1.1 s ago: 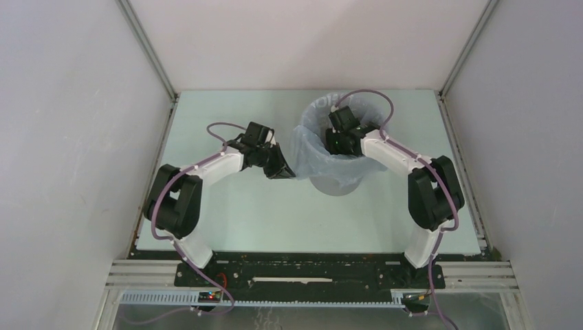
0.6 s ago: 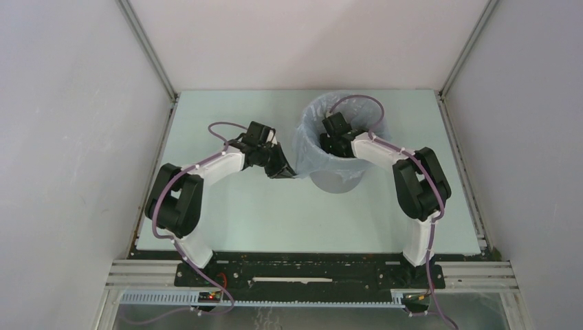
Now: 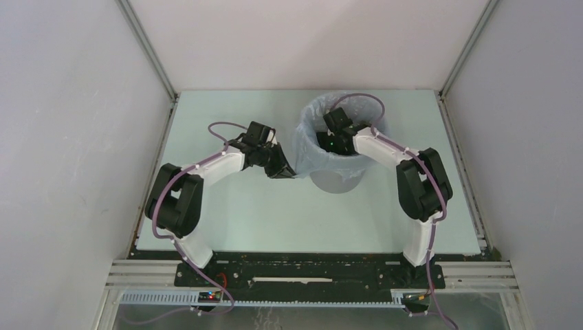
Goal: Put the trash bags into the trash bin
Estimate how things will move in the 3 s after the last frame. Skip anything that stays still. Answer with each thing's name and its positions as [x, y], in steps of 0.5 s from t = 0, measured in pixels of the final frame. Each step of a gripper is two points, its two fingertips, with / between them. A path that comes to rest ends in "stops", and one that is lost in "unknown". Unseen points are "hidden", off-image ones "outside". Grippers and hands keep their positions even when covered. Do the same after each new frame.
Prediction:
robot's left gripper: [296, 176]/[296, 176] [287, 179]/[298, 173] [265, 174]/[284, 168] [241, 169]/[263, 162] [225, 129]/[248, 122] [128, 93]/[148, 83] [101, 93]/[126, 78]
robot's right gripper: [319, 164]/[335, 165] [322, 146]/[341, 146] [341, 141]/[362, 140] [342, 139]/[363, 139] [360, 115]/[388, 115] [441, 112]/[470, 112] [464, 112]/[491, 113]

